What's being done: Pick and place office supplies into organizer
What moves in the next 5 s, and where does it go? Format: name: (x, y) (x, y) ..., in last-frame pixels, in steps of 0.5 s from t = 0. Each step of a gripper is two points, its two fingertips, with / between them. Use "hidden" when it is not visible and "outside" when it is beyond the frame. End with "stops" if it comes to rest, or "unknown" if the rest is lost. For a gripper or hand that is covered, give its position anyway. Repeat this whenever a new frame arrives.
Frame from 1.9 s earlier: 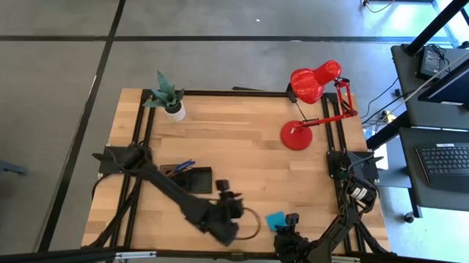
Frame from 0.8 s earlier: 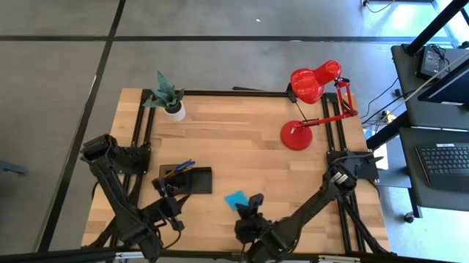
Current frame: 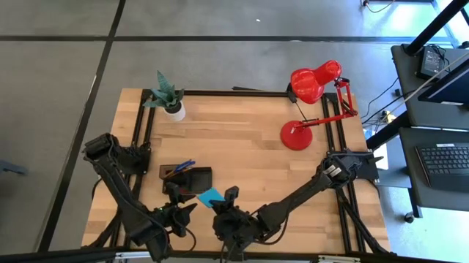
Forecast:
blue sticky note pad: (210, 198) (208, 199) (207, 201) (205, 199) (203, 185) (201, 180) (200, 179) (199, 180) stops
robot's left gripper: (196, 195)/(197, 203) (198, 193)/(199, 200) (197, 198)/(197, 199) (197, 198)/(197, 198) (195, 186)/(195, 186) (188, 178)/(188, 179) (191, 179)/(191, 179) (190, 179)/(190, 179) (189, 179)/(189, 181) (189, 182)/(190, 187) (184, 185)/(185, 190)
robot's right gripper: (209, 202)/(209, 202) (204, 206)/(204, 205) (204, 206)/(204, 205) (210, 210)/(210, 203) (235, 199)/(239, 191) (238, 197)/(242, 189) stops

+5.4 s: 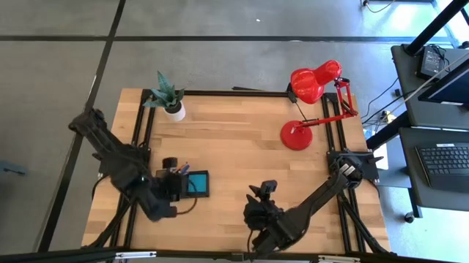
robot's left gripper: (188, 182)/(188, 188) (198, 182)/(197, 186) (184, 159)/(183, 163) (174, 148)/(173, 152) (173, 137)/(173, 141) (178, 131)/(179, 135) (174, 113)/(176, 116) stops
robot's right gripper: (247, 194)/(250, 186) (236, 191)/(236, 181) (250, 173)/(251, 162) (280, 159)/(281, 149) (288, 143)/(291, 135) (293, 139)/(295, 131) (293, 139)/(295, 131) (292, 140)/(294, 132) (291, 140)/(294, 132) (294, 135)/(297, 126) (297, 128)/(300, 120)

